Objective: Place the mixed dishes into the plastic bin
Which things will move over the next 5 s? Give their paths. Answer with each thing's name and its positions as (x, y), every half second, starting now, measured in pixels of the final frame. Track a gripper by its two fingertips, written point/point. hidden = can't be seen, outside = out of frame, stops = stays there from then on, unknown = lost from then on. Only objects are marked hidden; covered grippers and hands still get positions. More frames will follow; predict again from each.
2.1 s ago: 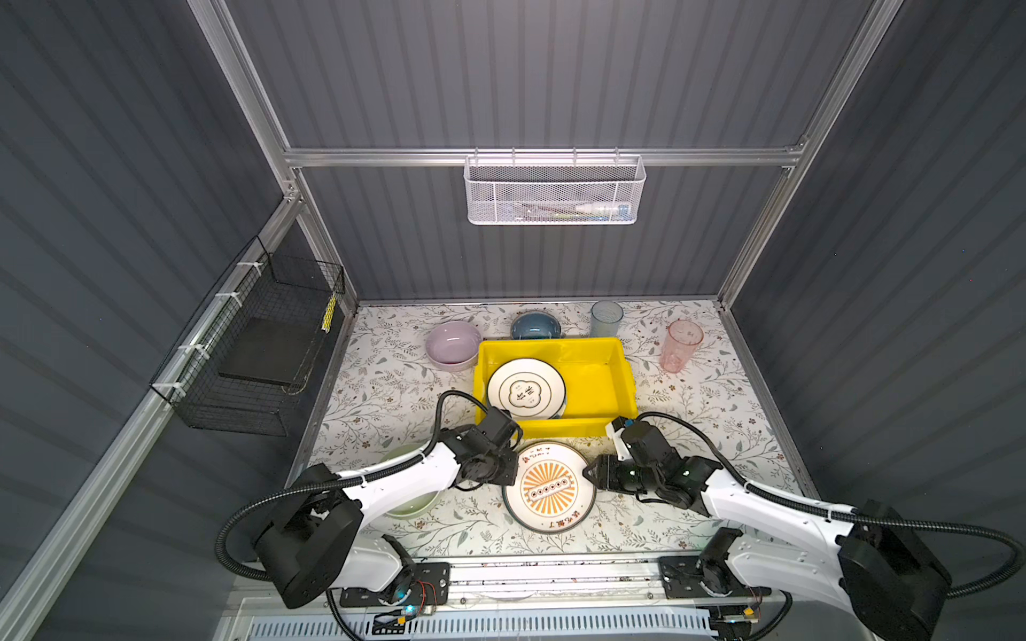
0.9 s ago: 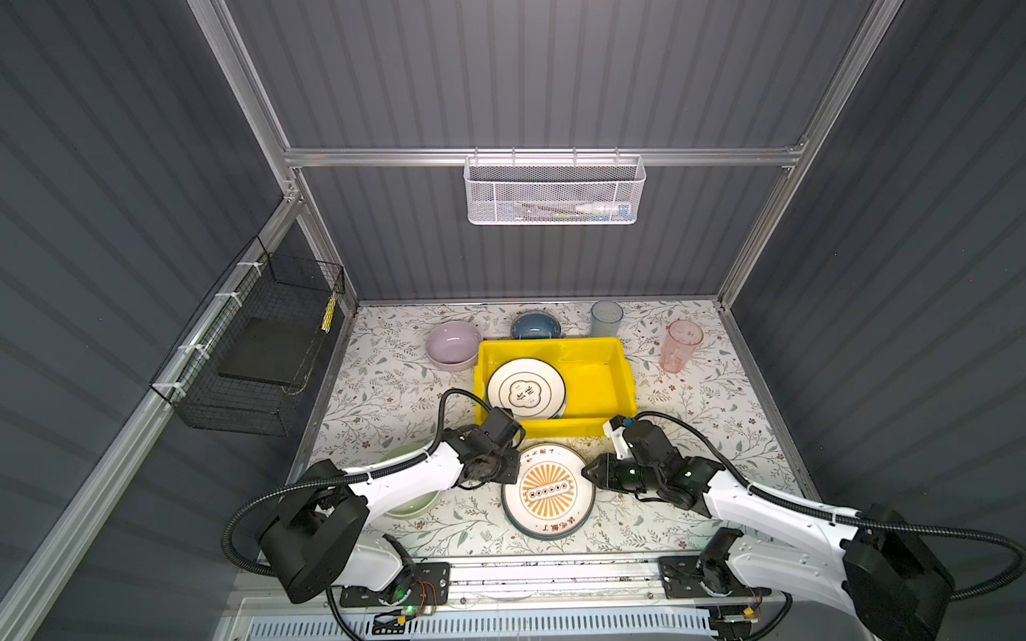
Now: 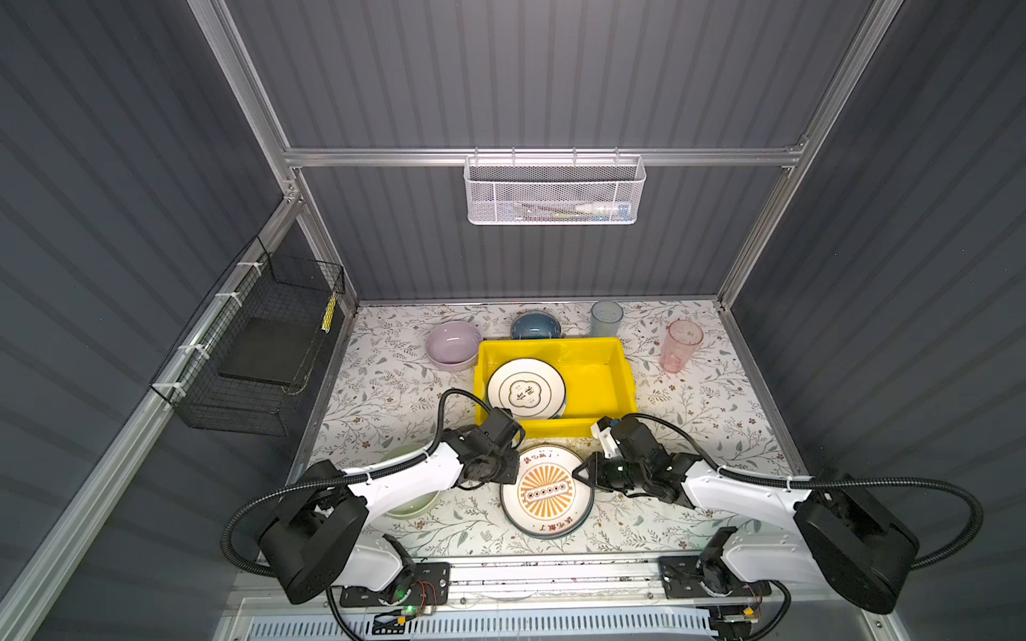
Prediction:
white plate with orange sunburst: (545, 489) (551, 487) (563, 481) (567, 434) (571, 388) (546, 369) (534, 377) (527, 385) stops
left gripper: (518, 466)/(515, 481) (515, 468)/(511, 484) (515, 458)/(511, 473) (496, 430)/(494, 446) (478, 402)/(476, 418) stops
right gripper: (572, 471)/(577, 479) (579, 468)/(583, 476) (590, 462)/(595, 470) (595, 417)/(600, 424) (600, 372)/(604, 378) (573, 353)/(577, 359) (559, 361)/(564, 368) (551, 370)/(555, 376) (547, 368)/(552, 374) (548, 371)/(553, 378) (545, 375)/(550, 383)

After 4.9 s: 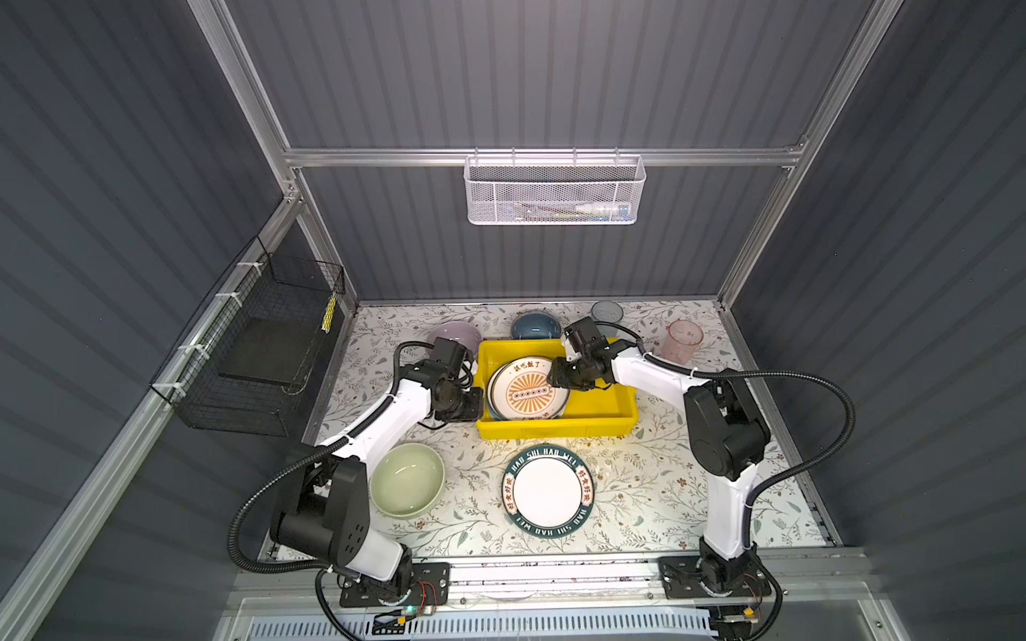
left gripper: (483, 401)/(481, 417) (483, 401)/(481, 417) (483, 401)/(481, 417) (483, 401)/(481, 417) (485, 399)/(484, 414) (490, 403)/(488, 416) (506, 440)/(501, 453) (509, 471)/(504, 488) (508, 481)/(505, 497) stops
right gripper: (547, 375)/(551, 383) (541, 373)/(544, 386) (537, 373)/(540, 390) (537, 373)/(540, 391) (545, 376)/(548, 395) (563, 401)/(572, 418) (588, 445)/(601, 464) (594, 476)/(605, 493) (585, 486)/(596, 500) (582, 484)/(593, 498) (577, 481)/(585, 492)

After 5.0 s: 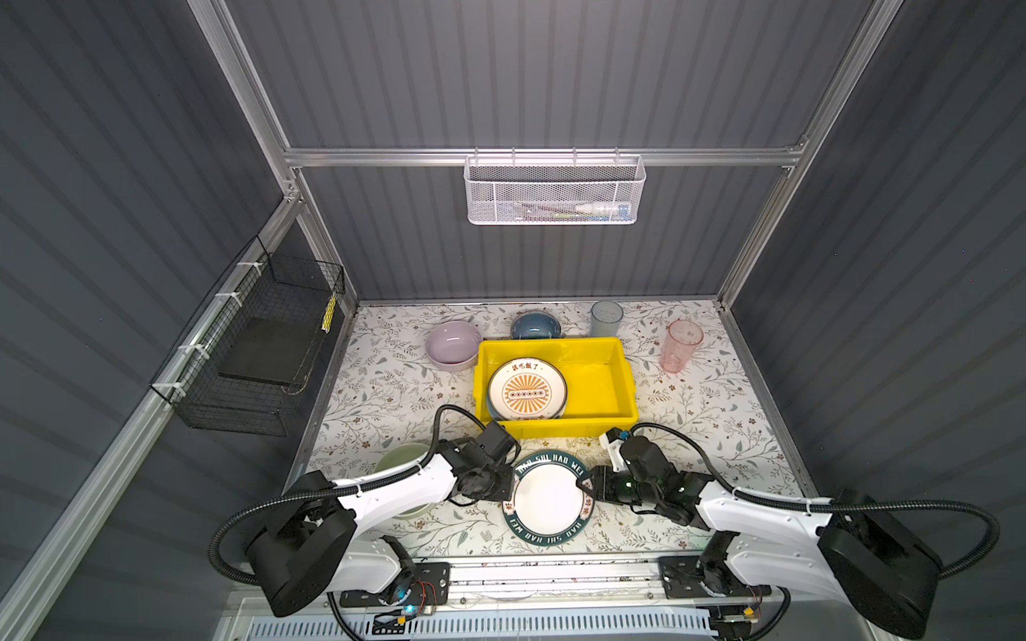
white plate with dark green rim: (548, 497) (554, 497) (564, 475) (577, 425) (565, 384) (539, 379) (527, 383) stops
left gripper: (513, 481)/(510, 498) (514, 478)/(511, 495) (508, 455)/(506, 471) (485, 416)/(483, 433) (479, 397)/(478, 414) stops
right gripper: (577, 481)/(585, 492) (585, 477)/(592, 487) (597, 454)/(603, 464) (612, 409)/(617, 417) (597, 367)/(601, 375) (568, 360)/(573, 368) (556, 364)/(561, 372) (554, 368)/(559, 375) (552, 374)/(557, 380) (551, 379)/(556, 386) (551, 380)/(554, 389)

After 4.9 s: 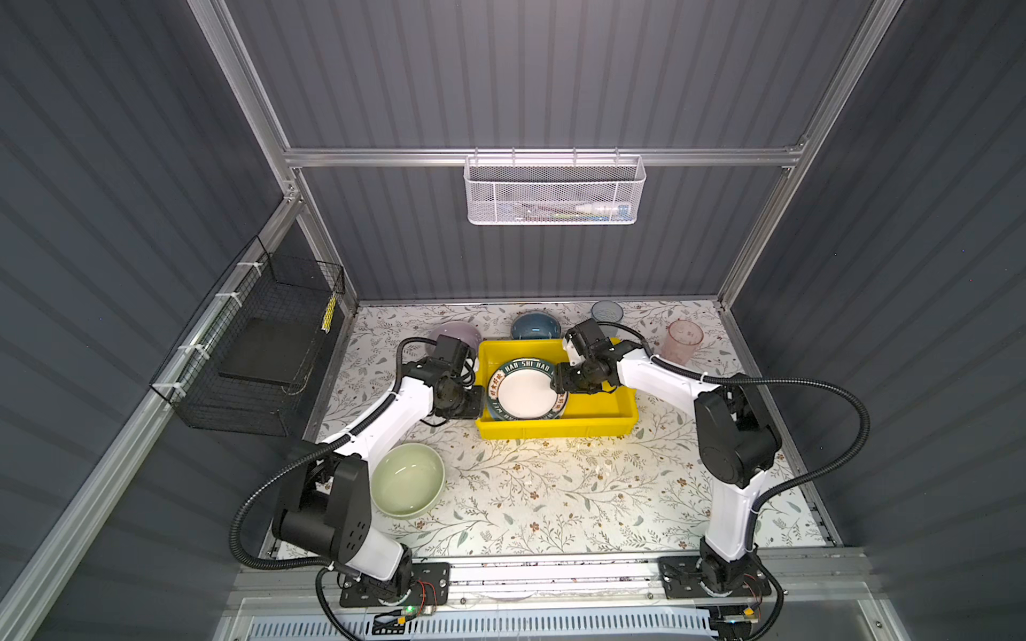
light green bowl: (407, 479) (407, 479) (407, 479) (407, 479) (407, 479) (407, 479) (407, 479) (405, 480) (408, 464) (412, 444) (433, 399)
left gripper: (483, 399)/(481, 415) (483, 399)/(481, 415) (483, 399)/(481, 415) (485, 398)/(483, 414) (469, 399)/(468, 416) (456, 437)/(443, 447) (454, 466)/(436, 474) (447, 475)/(437, 479) (449, 460)/(441, 463) (454, 441)/(446, 444) (474, 400)/(466, 403)
right gripper: (551, 380)/(555, 388) (548, 381)/(551, 394) (543, 380)/(546, 397) (549, 373)/(552, 390) (567, 382)/(574, 399) (581, 400)/(590, 418) (583, 408)/(593, 425) (585, 412)/(594, 430) (590, 419)/(600, 437) (596, 426)/(608, 445) (605, 438)/(616, 459)

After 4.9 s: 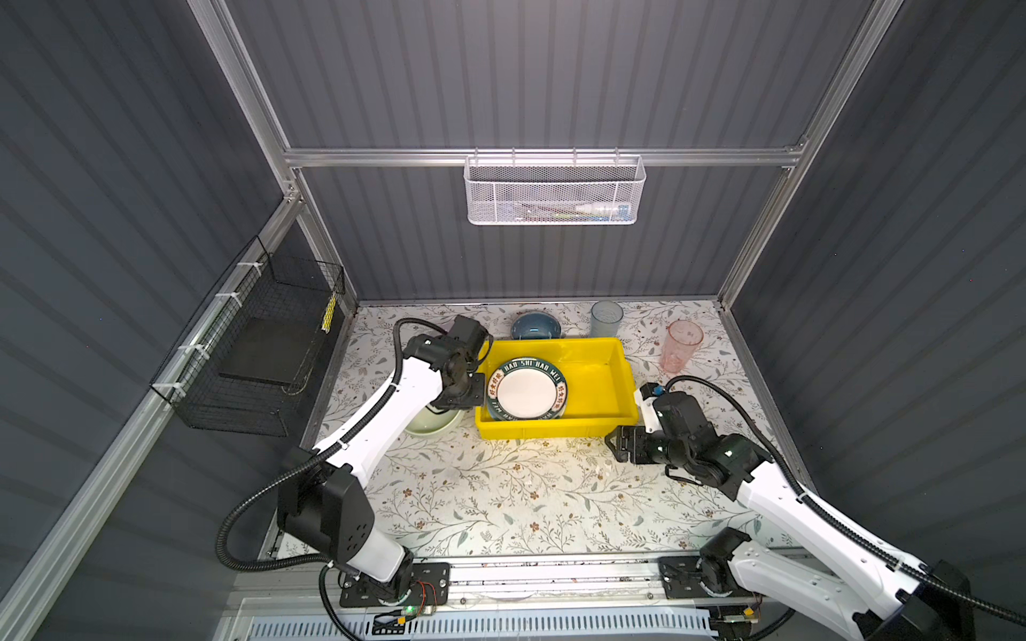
light green bowl: (428, 402) (465, 379) (498, 370) (521, 375) stops
left gripper: (470, 402)/(462, 405) (504, 382)/(496, 385) (536, 378)/(528, 379) (559, 389)/(551, 390) (559, 393)/(551, 393) (561, 394)/(550, 394) (565, 394)/(548, 392) (568, 384)/(551, 381) (510, 363)/(493, 364) (468, 351)/(450, 355) (455, 352)/(436, 357)

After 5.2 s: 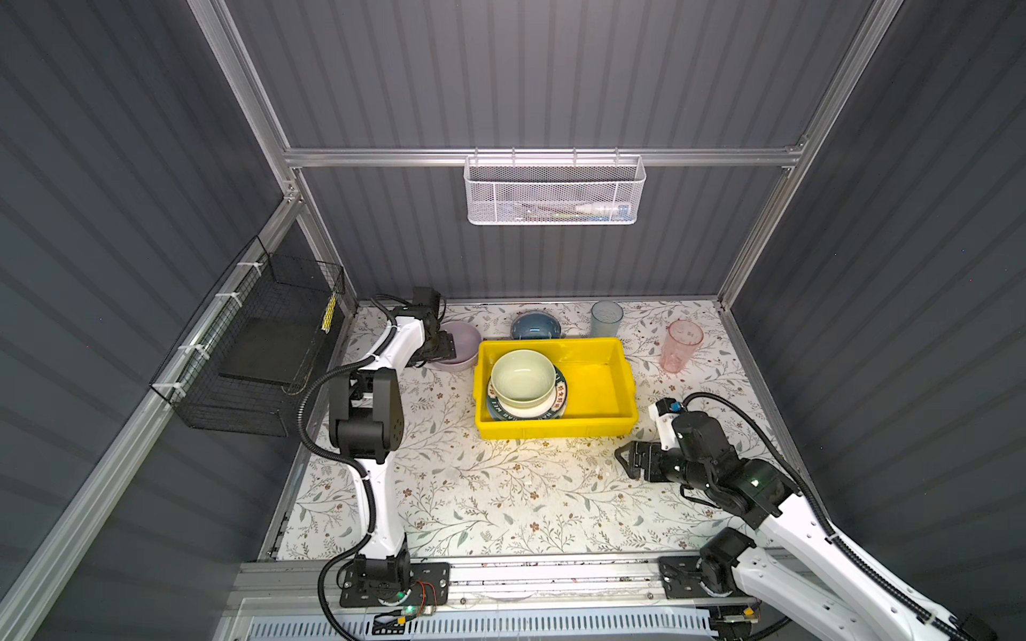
lilac bowl: (454, 345) (454, 345) (454, 351) (452, 354) (443, 353) (445, 337) (469, 337) (500, 344) (520, 351) (529, 358) (528, 366)
left gripper: (452, 354)/(433, 359) (443, 357)/(426, 364) (436, 357)/(428, 362) (434, 357)/(426, 362) (424, 353)/(416, 357) (422, 338)/(414, 342) (443, 336)/(435, 338) (473, 339)/(465, 341) (494, 344)/(486, 346) (505, 349)/(497, 352) (505, 355)/(497, 358)

